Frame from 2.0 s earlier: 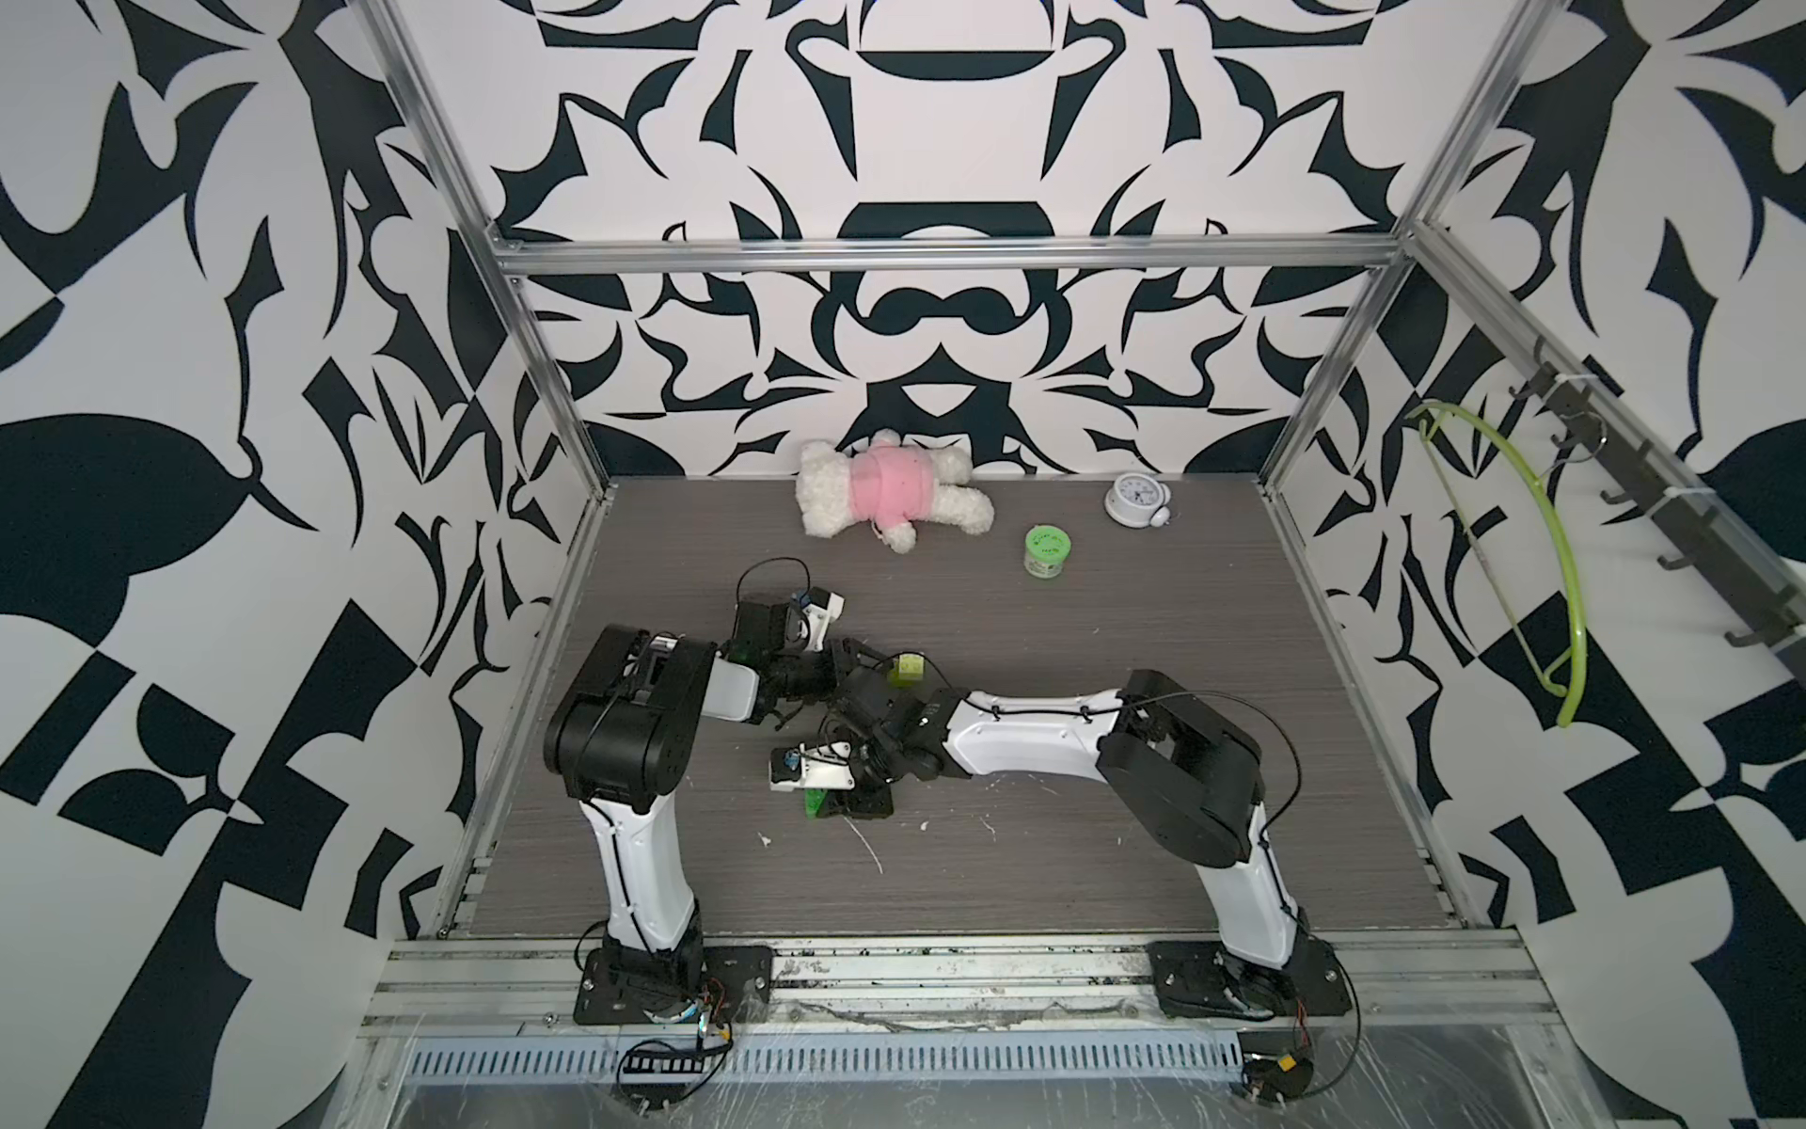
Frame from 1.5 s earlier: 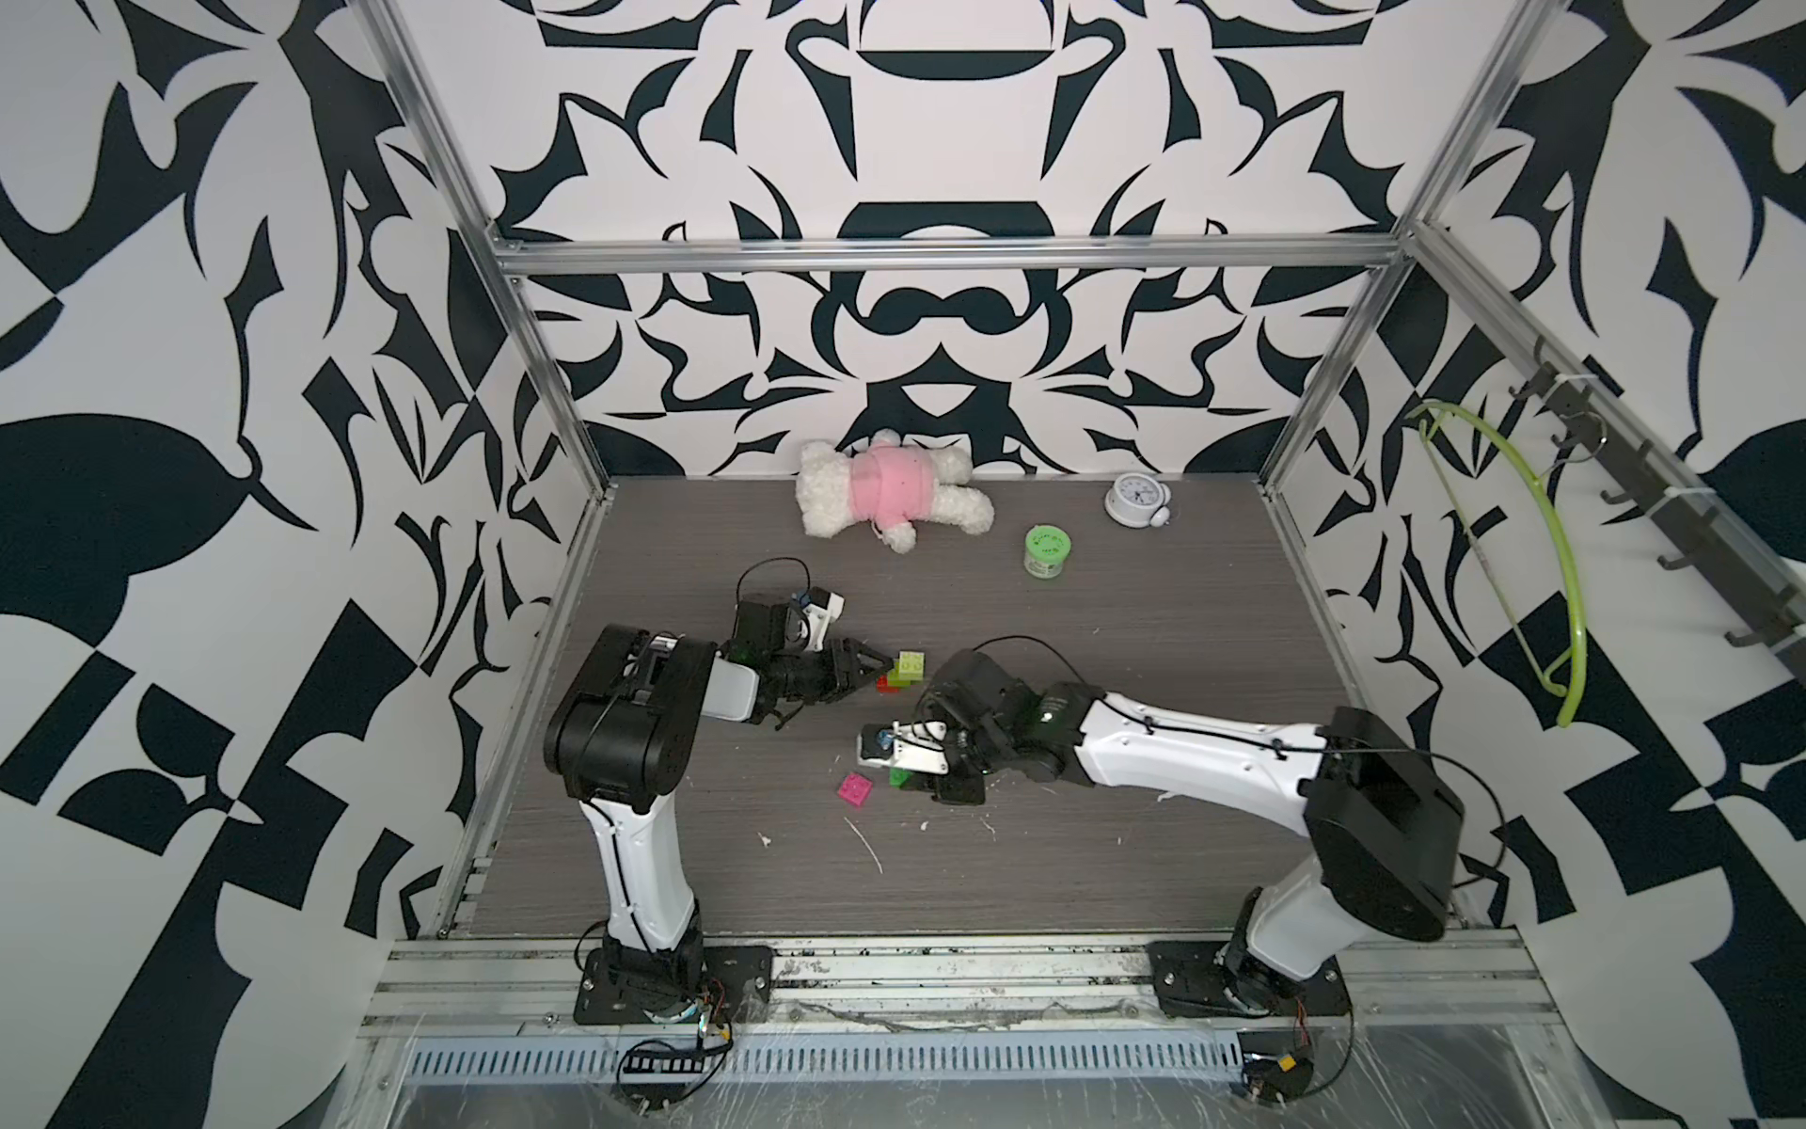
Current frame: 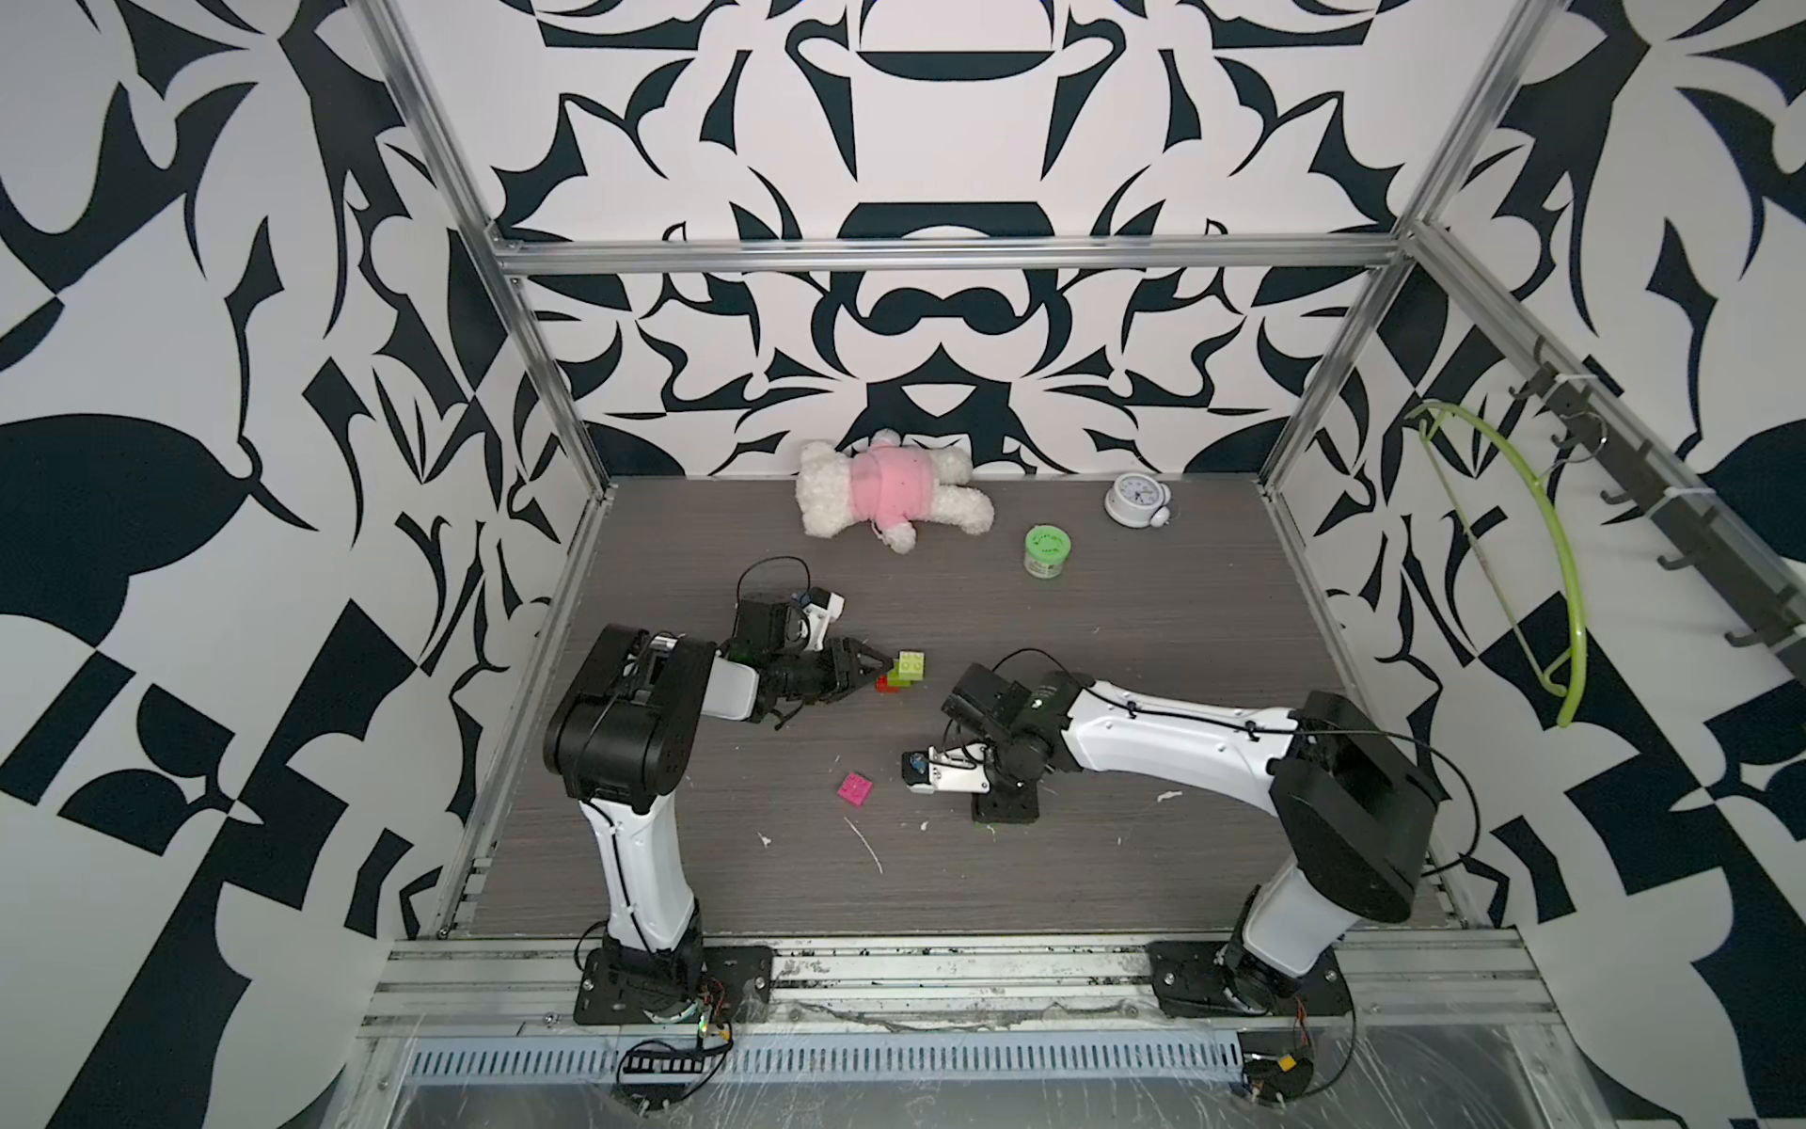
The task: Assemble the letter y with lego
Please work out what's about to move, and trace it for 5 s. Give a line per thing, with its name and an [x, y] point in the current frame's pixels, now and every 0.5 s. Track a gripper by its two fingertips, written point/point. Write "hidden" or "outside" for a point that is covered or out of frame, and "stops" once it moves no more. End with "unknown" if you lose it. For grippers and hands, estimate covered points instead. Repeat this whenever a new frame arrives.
right gripper: [976, 816]/[976, 793] [978, 809]/[979, 786] [979, 802]/[981, 779] [989, 768]/[996, 747] [998, 748]/[1006, 728] [1001, 750]/[1009, 730] [1002, 751]/[1010, 731] [1009, 752]/[1019, 732] [1019, 754]/[1030, 734] [1016, 751]/[1027, 731] [1002, 737]/[1013, 717]

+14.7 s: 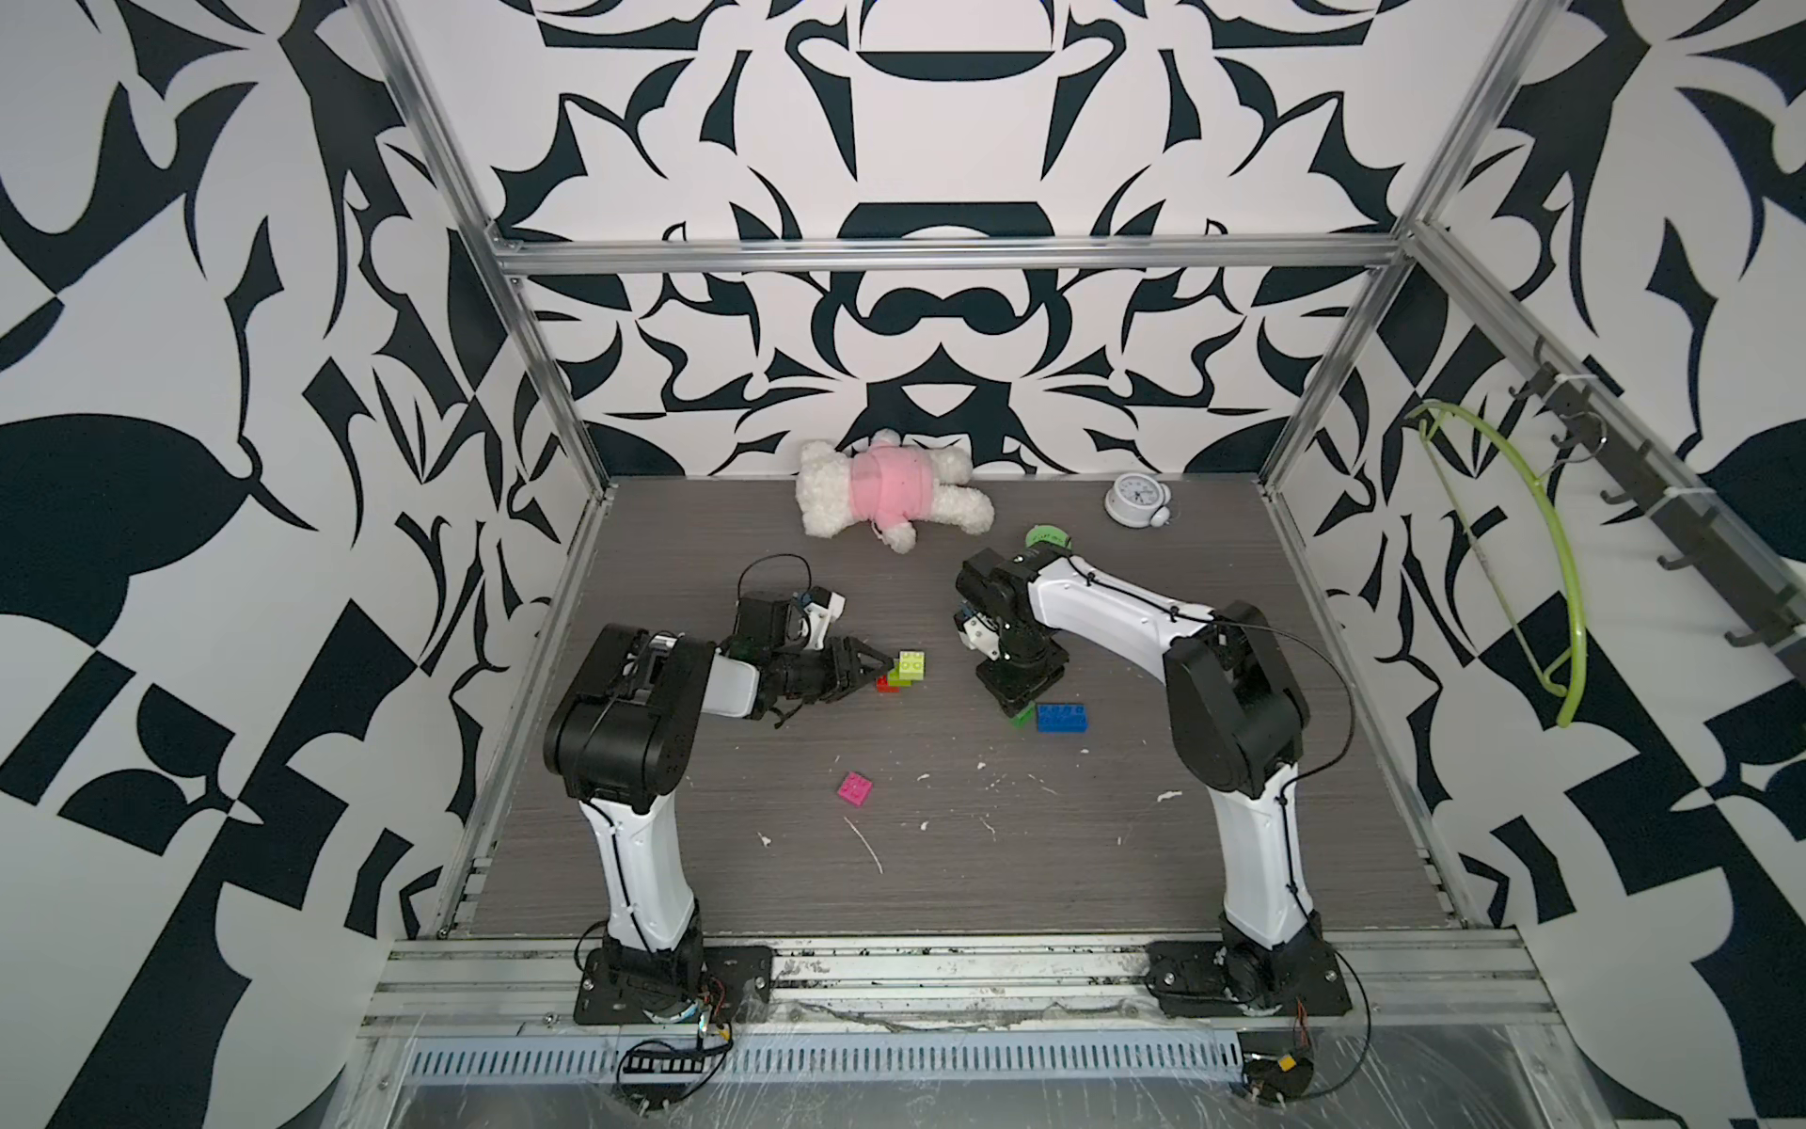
green lego brick: [1021, 714] hidden hidden [966, 777] stops
right gripper: [1016, 714]/[996, 697] [1014, 708]/[996, 691] [990, 741]/[987, 724] [958, 785]/[976, 767] [976, 784]/[997, 765] [1019, 746]/[1041, 729] [1011, 750]/[1034, 734] [970, 781]/[993, 767] stops

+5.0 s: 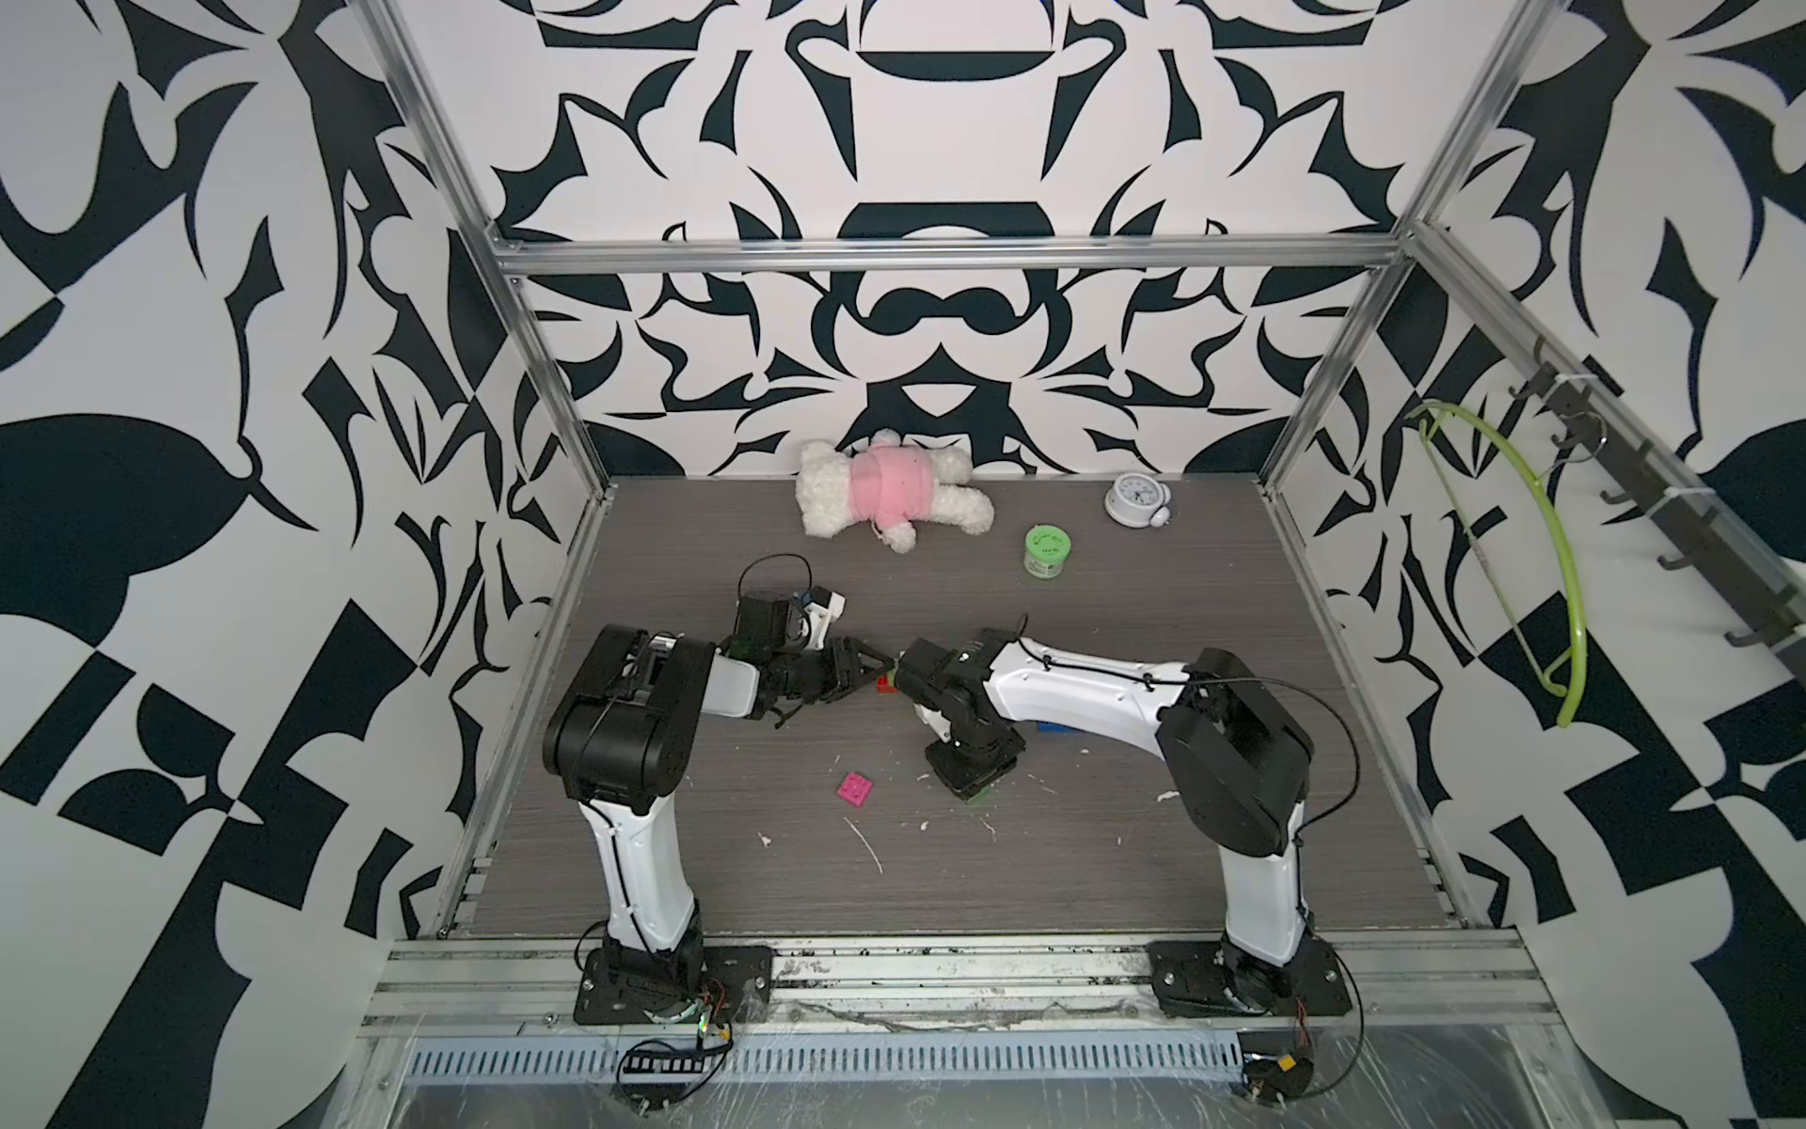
green lego brick: [976, 785] hidden hidden hidden hidden hidden hidden hidden hidden [1047, 711] [1047, 711]
right gripper: [962, 793]/[988, 776] [1023, 713]/[1037, 696] [1038, 721]/[1042, 702] [1036, 720]/[1039, 700] [1039, 723]/[1041, 700] [1041, 722]/[1041, 699] [1041, 716]/[1041, 694] [1042, 705]/[1038, 685] [1045, 713]/[1039, 693] stops

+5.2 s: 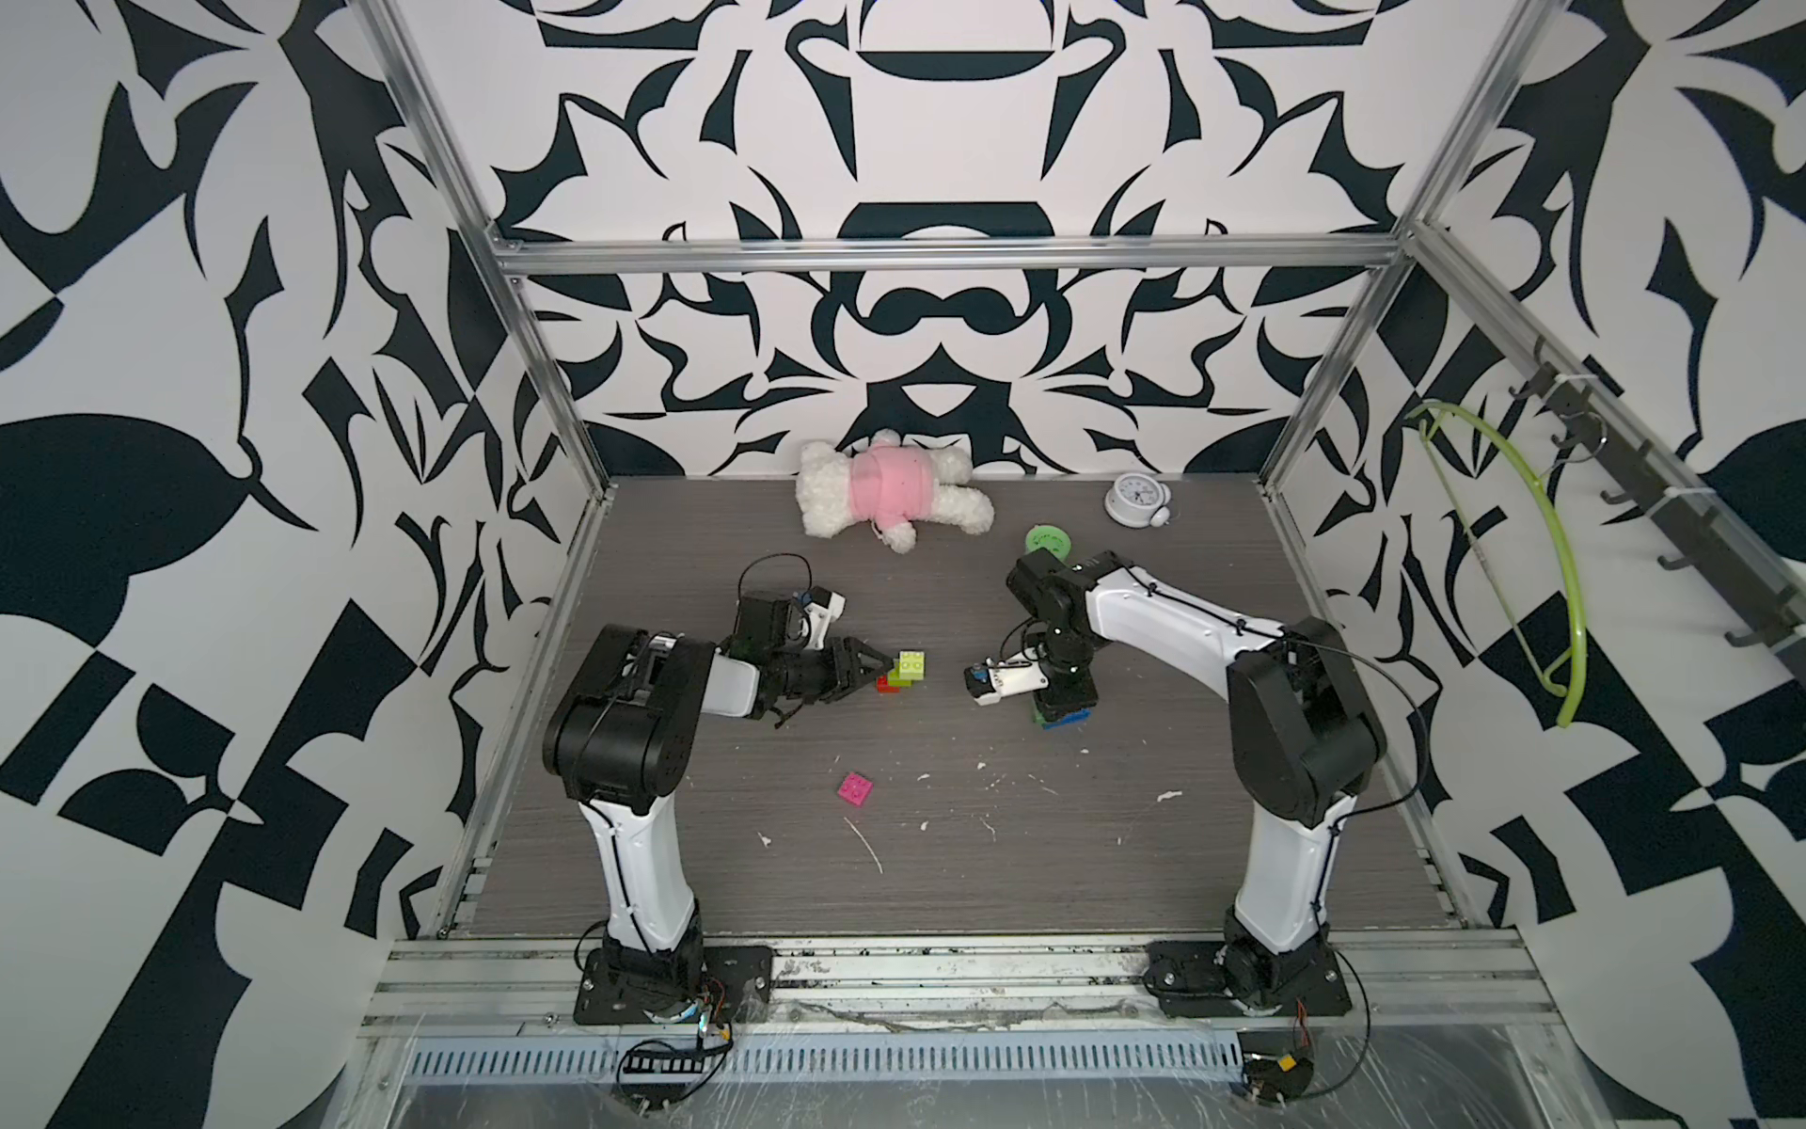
green lego brick: [1047, 711] [1049, 707] [1046, 706] [1048, 695] [1051, 675] [1051, 662] [1057, 646] [1049, 653] [1036, 677] stops
blue lego brick: [1067, 714] [1067, 714] [1067, 714] [1068, 706] [1070, 689] [1070, 677] [1072, 663] [1067, 666] [1061, 680] hidden [1058, 714]
right gripper: [1050, 720]/[1041, 700] [1055, 716]/[1050, 694] [1055, 714]/[1049, 694] [1054, 704]/[1052, 683] [1051, 685]/[1058, 663] [1051, 671]/[1060, 651] [1053, 655]/[1064, 635] [1045, 663]/[1054, 642] [1034, 689]/[1039, 666] [1030, 706]/[1033, 683] [1044, 699]/[1049, 676]

